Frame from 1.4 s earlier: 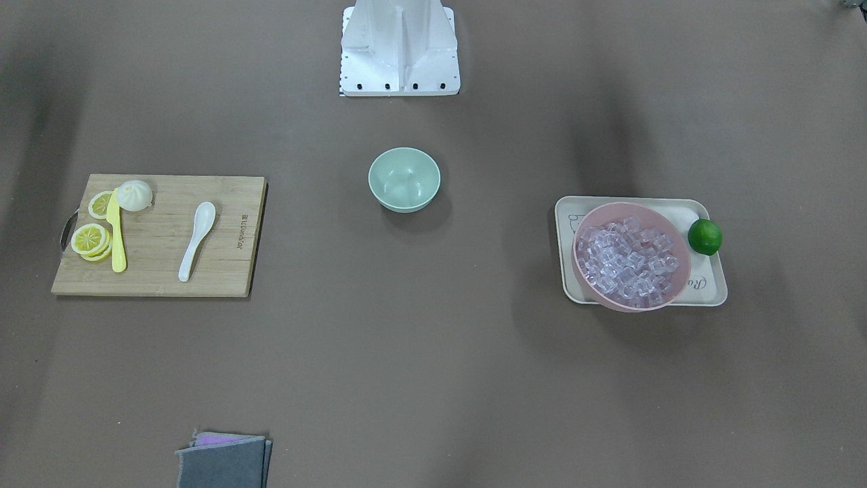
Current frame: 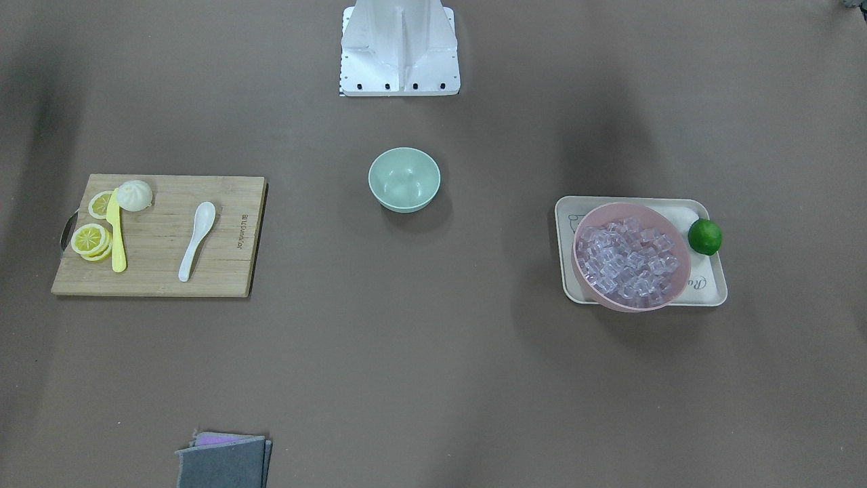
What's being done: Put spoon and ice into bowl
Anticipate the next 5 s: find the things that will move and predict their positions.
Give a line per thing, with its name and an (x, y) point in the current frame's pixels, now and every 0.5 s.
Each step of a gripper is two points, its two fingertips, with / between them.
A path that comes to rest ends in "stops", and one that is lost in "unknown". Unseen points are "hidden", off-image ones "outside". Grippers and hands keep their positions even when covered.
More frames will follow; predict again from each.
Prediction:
robot's left gripper: outside outside outside (836, 214)/(775, 184) (729, 249)/(678, 217) (686, 254)/(647, 218) (676, 257)/(641, 224) (677, 260)/(644, 228) (670, 257)/(638, 226) stops
robot's right gripper: outside outside outside (73, 195)/(5, 217) (145, 199)/(82, 219) (151, 200)/(88, 219) stops

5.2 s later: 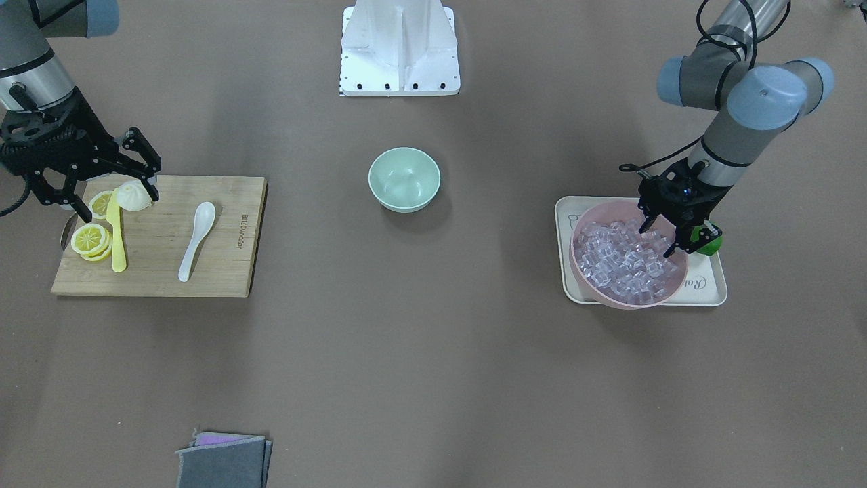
clear ice cube: (654, 241) (654, 240) (652, 235) (643, 222) (570, 196) (469, 172) (420, 168) (413, 169) (409, 187) (407, 192) (406, 194)
robot's left gripper: (666, 255)/(643, 232) (661, 252)/(643, 234) (668, 246)/(649, 228) (660, 229)/(637, 211) (571, 200)/(549, 184) (461, 182)/(440, 169) (423, 178)/(403, 167) (418, 178)/(398, 167) (418, 178)/(394, 164) (422, 168)/(383, 140) (522, 197)/(478, 173)
robot's right gripper: (155, 200)/(92, 219) (155, 200)/(93, 219) (155, 200)/(93, 219) (155, 200)/(93, 219) (154, 202)/(92, 218) (154, 205)/(93, 218) (153, 207)/(93, 219) (155, 207)/(94, 220) (156, 210)/(96, 223) (157, 213)/(97, 223) (172, 220)/(116, 224)

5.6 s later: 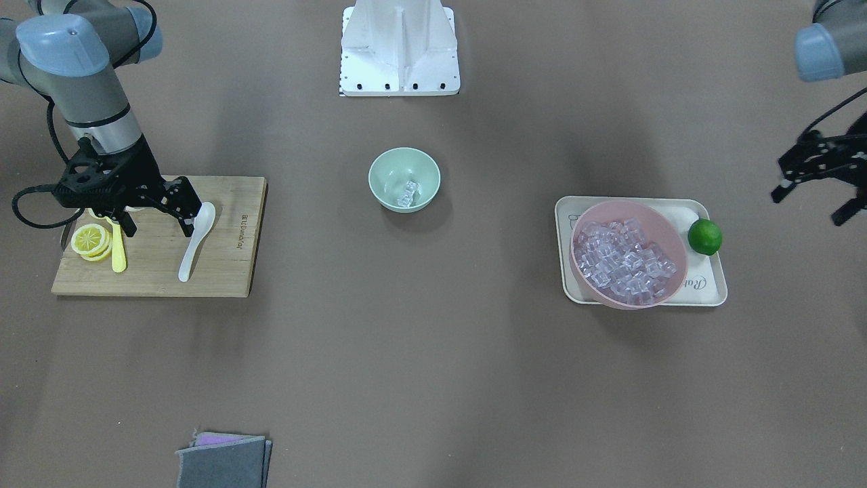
white spoon: (198, 237) (198, 237) (198, 237) (197, 238) (213, 232) (245, 221) (298, 202) (357, 181) (388, 175) (389, 187) (390, 189)
robot's left gripper: (825, 221)/(770, 200) outside outside outside outside outside outside outside stops
robot's right gripper: (187, 234)/(134, 234) (202, 245)/(153, 242) (205, 255)/(165, 250) (196, 256)/(183, 254) (210, 255)/(202, 254) (240, 241)/(232, 239) (315, 203)/(308, 200) (376, 185)/(369, 181) (388, 187)/(381, 183) (397, 195)/(366, 179) (377, 214)/(330, 194)

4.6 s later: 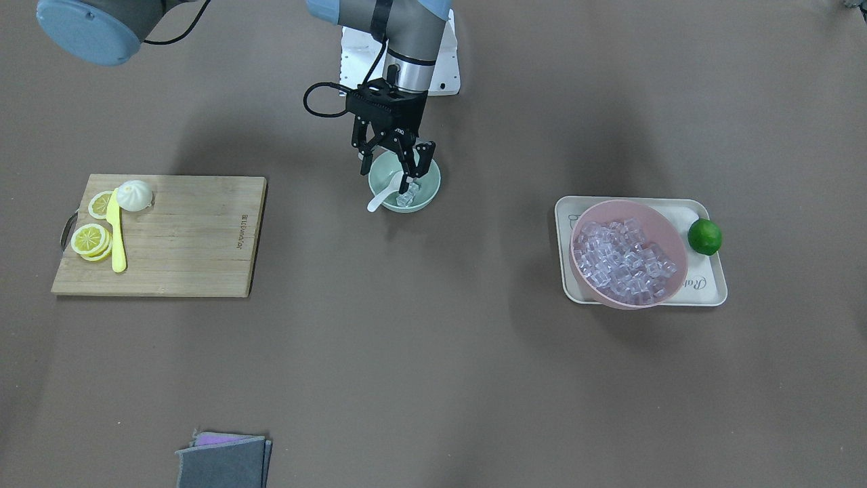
robot's right gripper: (400, 197)/(360, 178) (361, 218)/(311, 199) (255, 234)/(193, 228) (62, 238)/outside outside outside outside stops

